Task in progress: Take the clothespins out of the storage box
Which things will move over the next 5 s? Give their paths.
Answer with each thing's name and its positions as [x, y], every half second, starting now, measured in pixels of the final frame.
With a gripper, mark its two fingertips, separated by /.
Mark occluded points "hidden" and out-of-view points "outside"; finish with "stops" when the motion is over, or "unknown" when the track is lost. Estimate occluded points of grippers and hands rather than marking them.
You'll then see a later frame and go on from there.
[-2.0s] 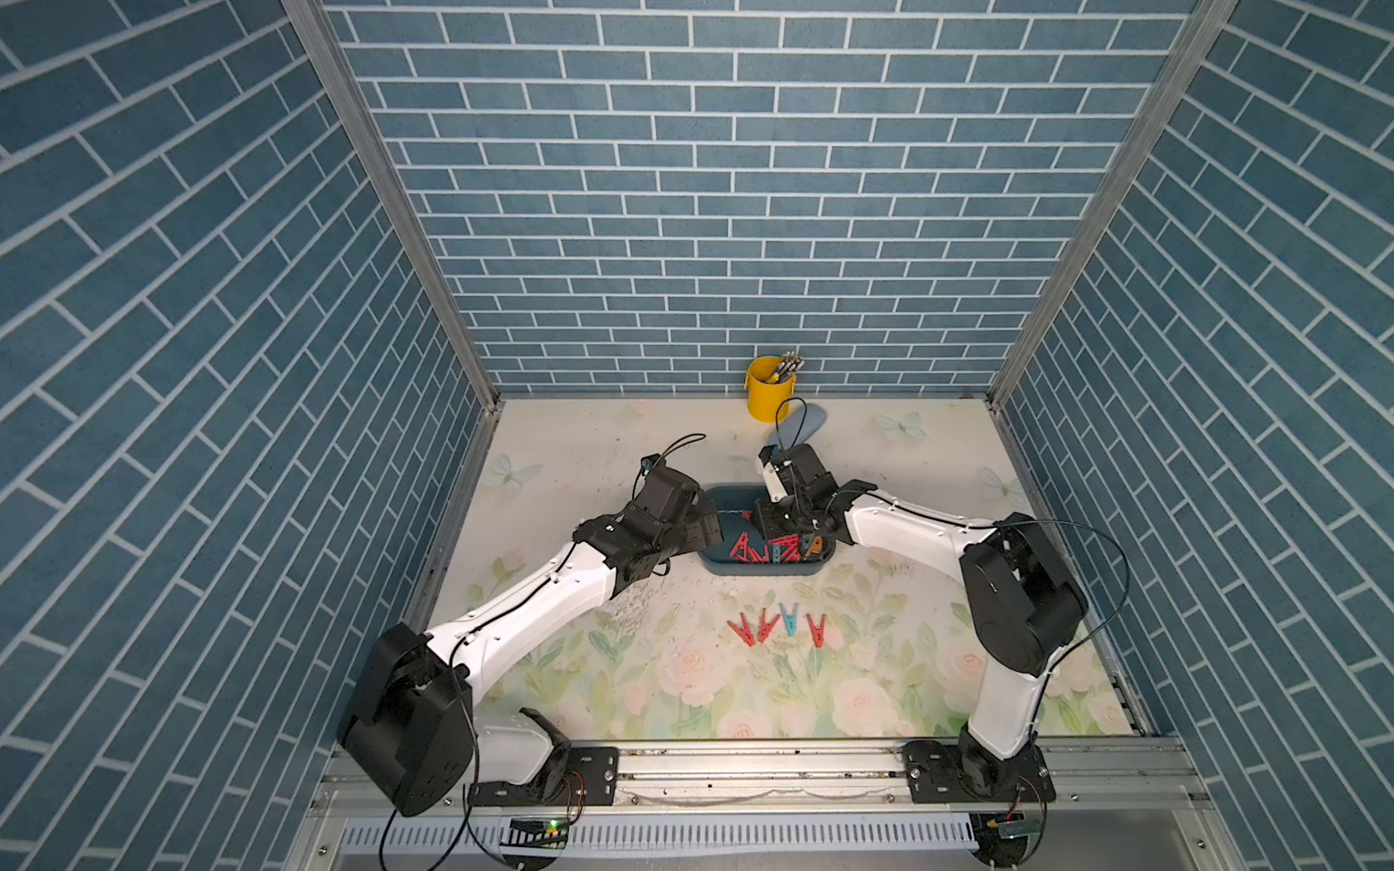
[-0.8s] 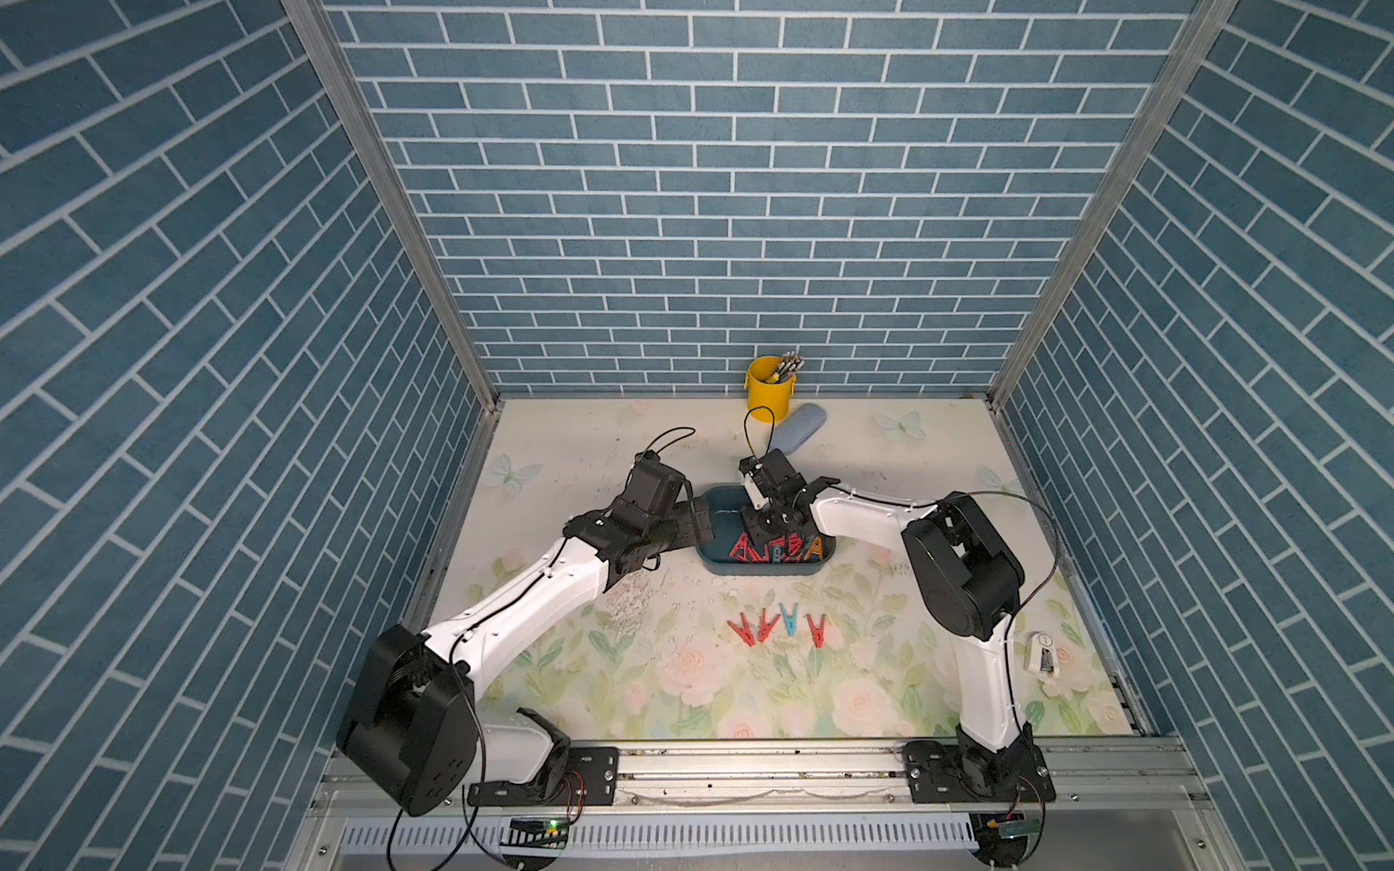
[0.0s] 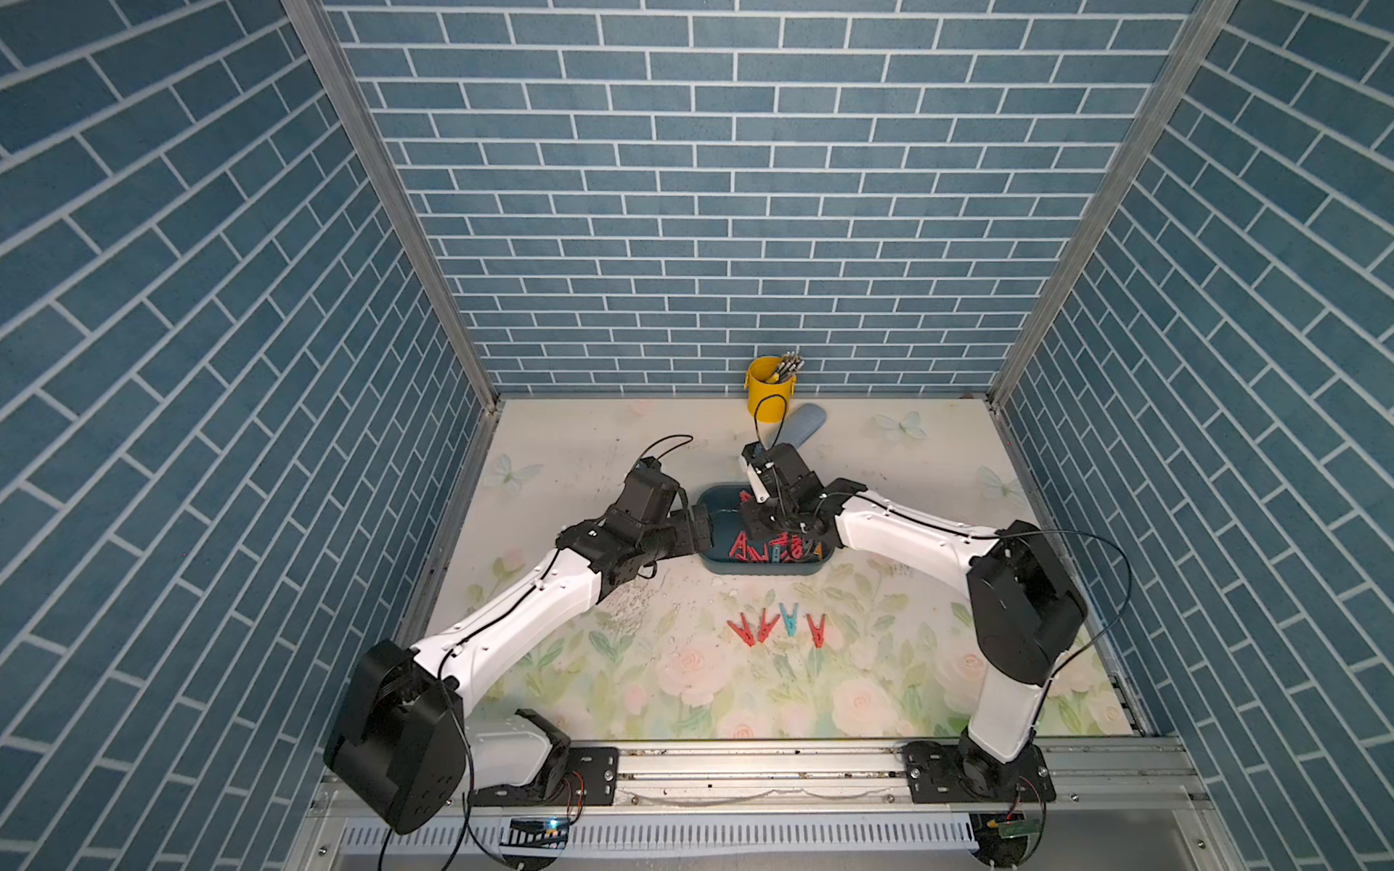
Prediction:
red clothespin: [754, 525] hidden hidden hidden hidden [852, 629] stops
robot's left gripper: [660, 533]/[711, 523] [675, 534]/[725, 529] [681, 537]/[730, 532] [683, 538]/[732, 533] [689, 542]/[738, 539] [719, 523]/[764, 525] [759, 510]/[783, 514] [777, 507]/[791, 511] [777, 515]/[787, 519] [775, 519]/[777, 520] [751, 519]/[754, 519]
robot's right gripper: [748, 515]/[750, 514] [796, 568]/[798, 568] [830, 623]/[832, 624] [844, 641]/[846, 641] [834, 637]/[854, 639] [804, 588]/[852, 591] [811, 561]/[865, 565] [818, 548]/[870, 556] [815, 550]/[867, 557] [815, 555]/[864, 558] [800, 554]/[846, 550]

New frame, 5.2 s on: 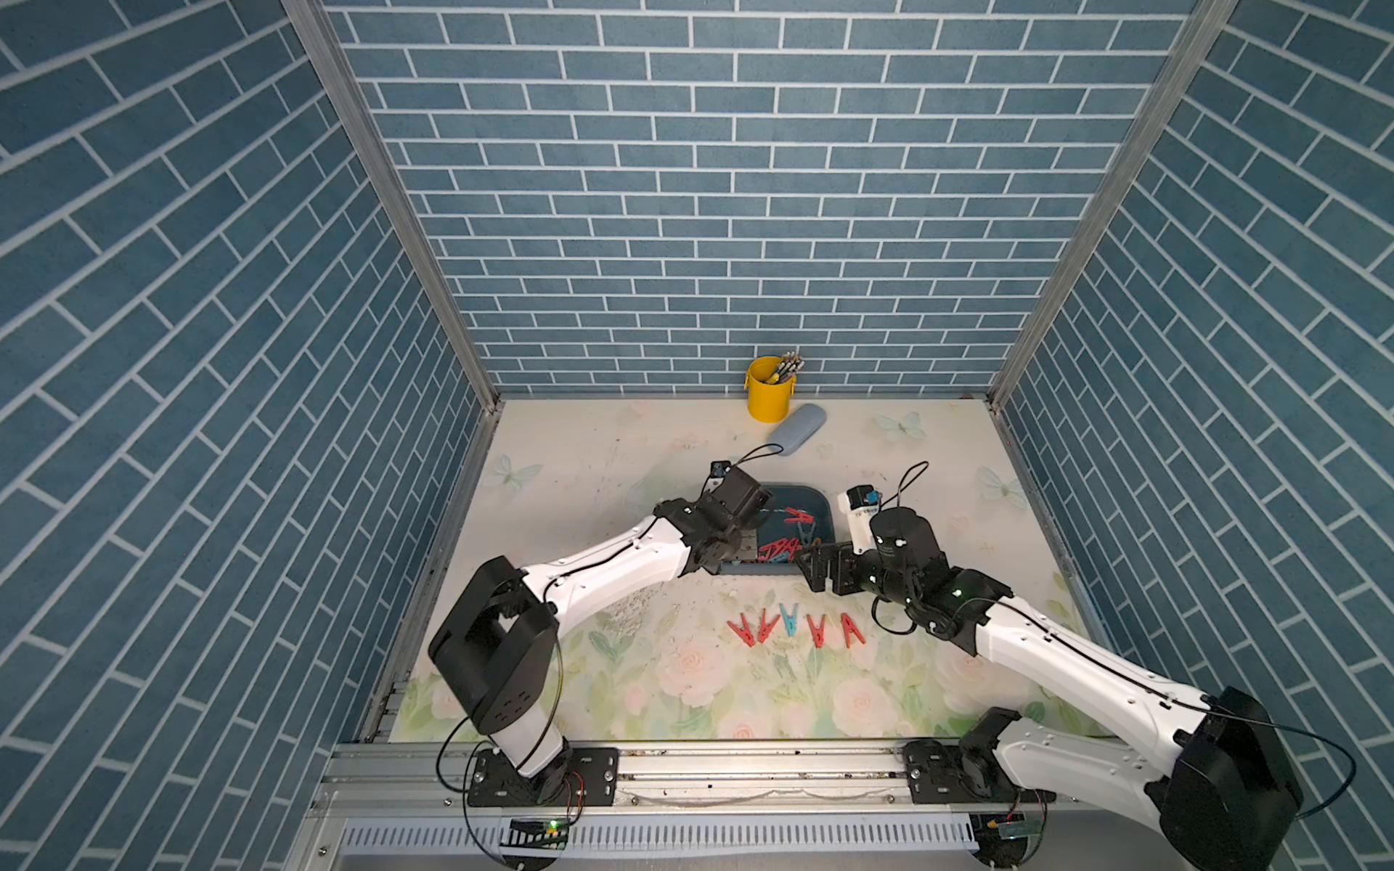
robot's left gripper: [735, 536]/[738, 536] [695, 583]/[699, 583] [697, 602]/[700, 602] [707, 622]/[710, 621] [691, 622]/[726, 619] [695, 564]/[749, 556] [678, 523]/[730, 513] stops
robot's right gripper: [796, 554]/[842, 548] [790, 556]/[834, 548] [792, 555]/[836, 548] [794, 553]/[839, 546] [791, 550]/[836, 543] [787, 534]/[830, 529] [781, 519]/[800, 517] stops

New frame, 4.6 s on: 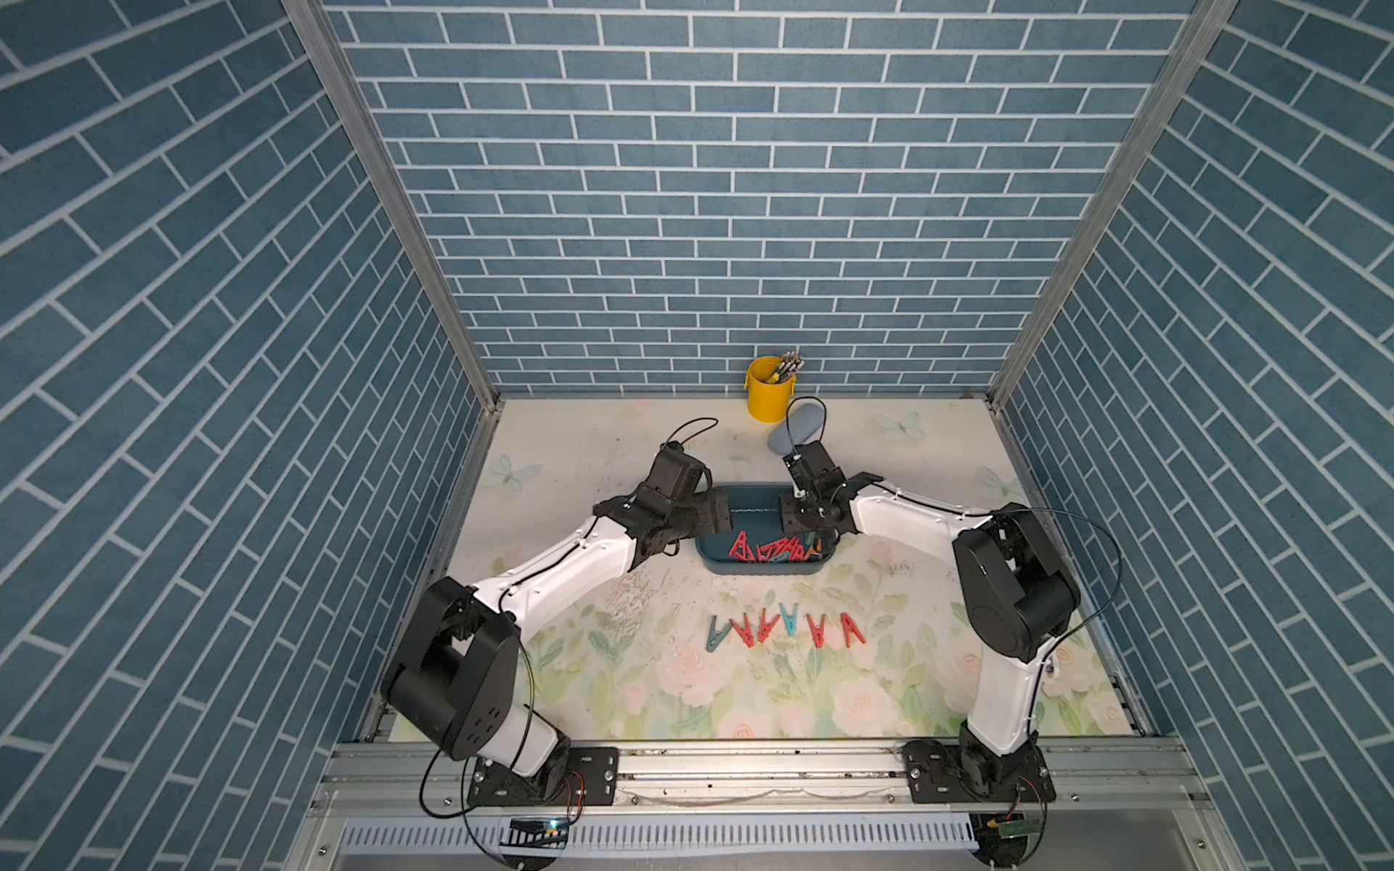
red clothespin: hidden hidden hidden hidden hidden hidden hidden [779, 539] [793, 549] [831, 571] [869, 592]
robot's left gripper: [677, 516]/[728, 507] [674, 517]/[724, 508] [669, 519]/[718, 510] [668, 524]/[717, 515] [662, 523]/[711, 513] [663, 520]/[712, 510] [663, 521]/[712, 510] [662, 522]/[711, 511] [659, 523]/[708, 511] [666, 537]/[716, 523] [691, 540]/[742, 530]
robot's right gripper: [785, 516]/[802, 514] [787, 522]/[804, 521] [778, 518]/[796, 519] [788, 529]/[803, 530] [785, 523]/[802, 524] [779, 498]/[797, 494] [771, 513]/[788, 504] [783, 508]/[786, 506] [781, 501]/[783, 500] [799, 508]/[802, 507] [864, 570]/[866, 569]

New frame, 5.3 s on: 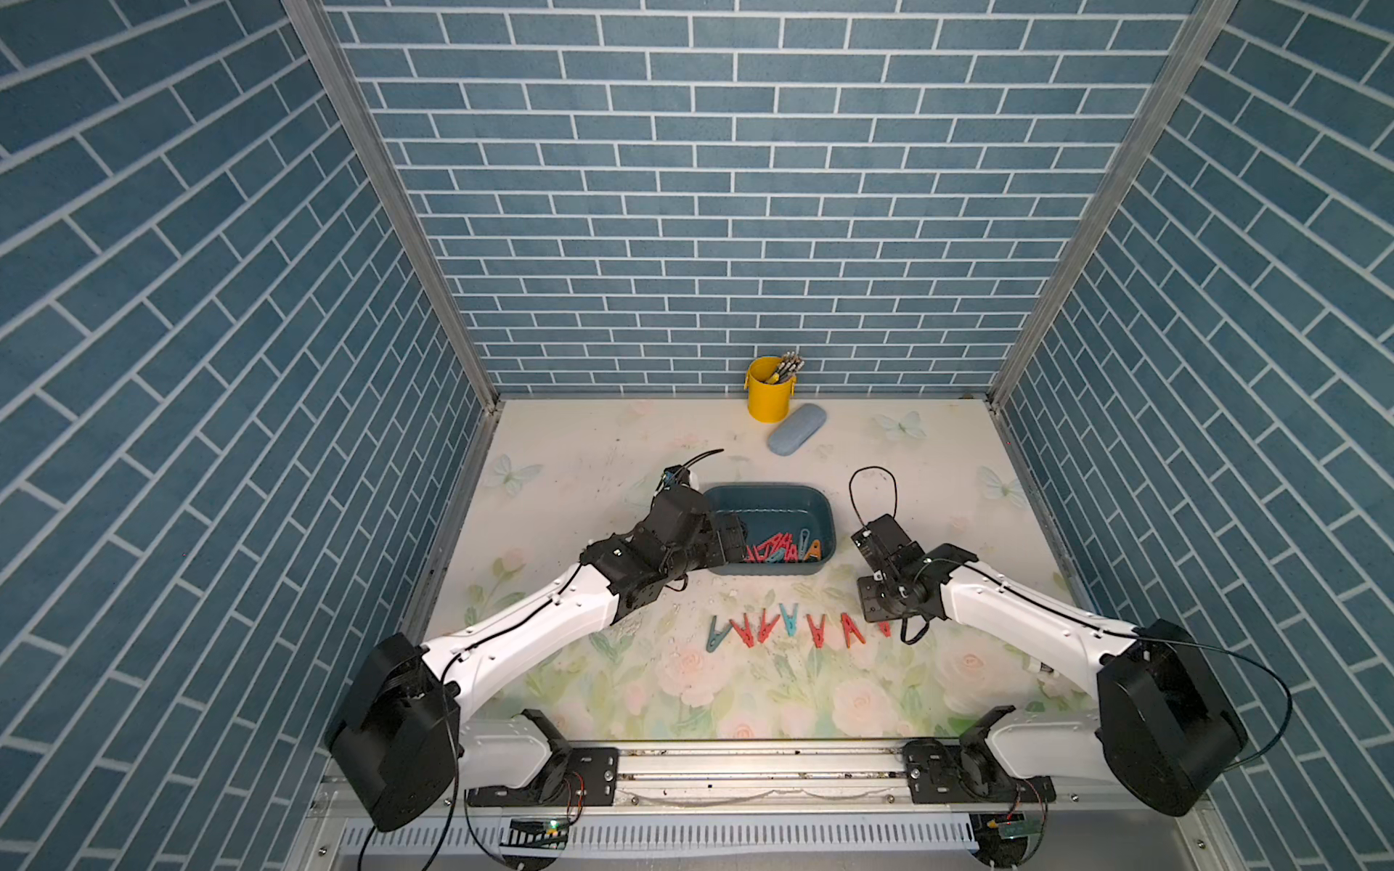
robot's left gripper: [695, 538]/[746, 529] [699, 533]/[751, 527] [719, 532]/[766, 527] [773, 524]/[800, 523] [795, 536]/[818, 536] [798, 538]/[821, 538] [809, 536]/[812, 536] [799, 536]/[822, 536] [809, 536]/[810, 536] [803, 517]/[805, 517] [787, 523]/[809, 523]
robot's right gripper: [879, 601]/[882, 601] [876, 612]/[880, 612] [858, 589]/[883, 589] [827, 550]/[877, 552] stops

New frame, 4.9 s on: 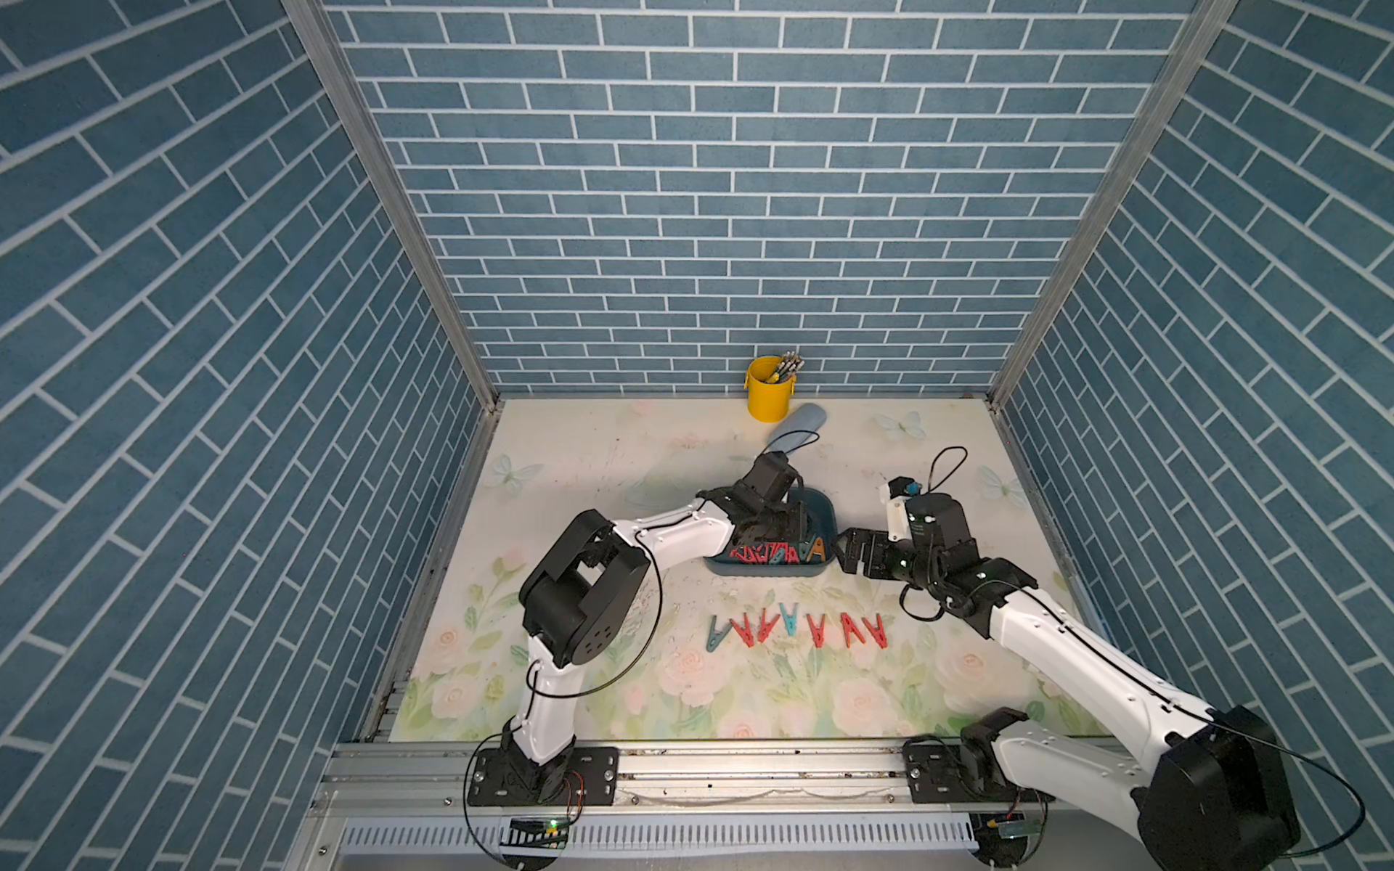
teal clothespin: [804, 549] [804, 549] [804, 549] [801, 544] hidden hidden hidden [684, 631] stops
robot's left gripper: [787, 523]/[810, 523] [792, 524]/[807, 525] [794, 531]/[808, 533] [799, 533]/[802, 533] [778, 505]/[781, 505] [706, 542]/[709, 541] [664, 612]/[667, 611] [673, 620]/[676, 619] [666, 611]/[694, 603] [640, 555]/[691, 541] [628, 540]/[680, 527]
robot's right gripper: [833, 542]/[879, 547] [834, 542]/[880, 548] [835, 542]/[882, 548] [835, 542]/[882, 548] [824, 531]/[867, 535] [782, 544]/[820, 540] [763, 542]/[800, 536] [762, 541]/[800, 535] [755, 522]/[797, 519] [740, 525]/[761, 525] [727, 540]/[741, 540]

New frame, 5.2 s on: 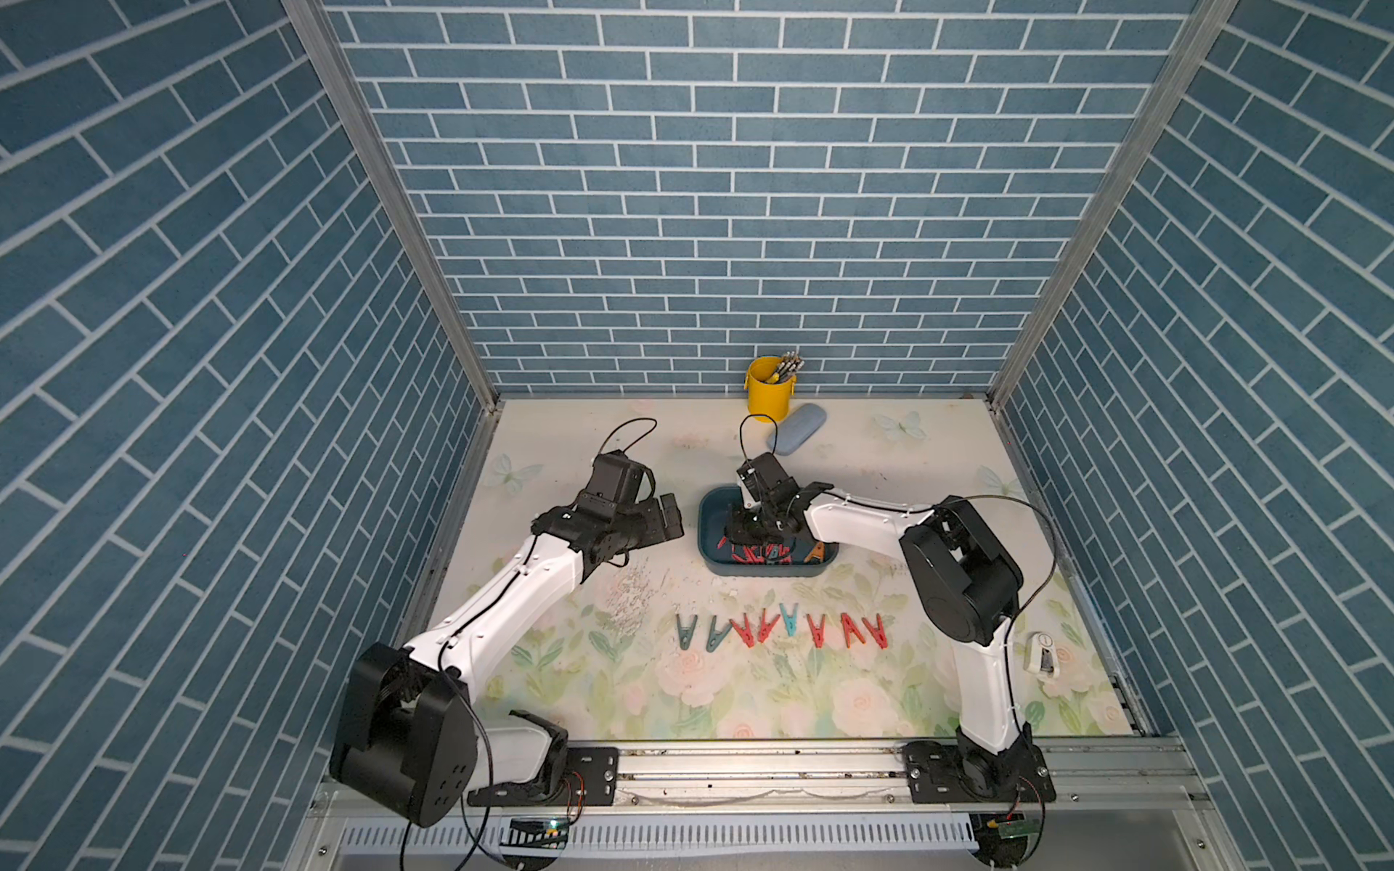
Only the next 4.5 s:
red clothespin: [732, 542] [732, 525] hidden hidden hidden hidden hidden hidden hidden [904, 631]
robot's left gripper: [628, 530]/[679, 516] [632, 528]/[682, 513] [631, 524]/[681, 508] [625, 530]/[676, 514] [628, 533]/[677, 518] [654, 530]/[701, 521] [664, 541]/[711, 534] stops
robot's right gripper: [726, 531]/[735, 532] [732, 517]/[742, 518] [724, 530]/[740, 531] [734, 533]/[736, 533] [757, 532]/[759, 532] [827, 570]/[830, 570] [884, 629]/[886, 629] [908, 641]/[910, 641] [910, 647]/[918, 647] [882, 614]/[907, 615]

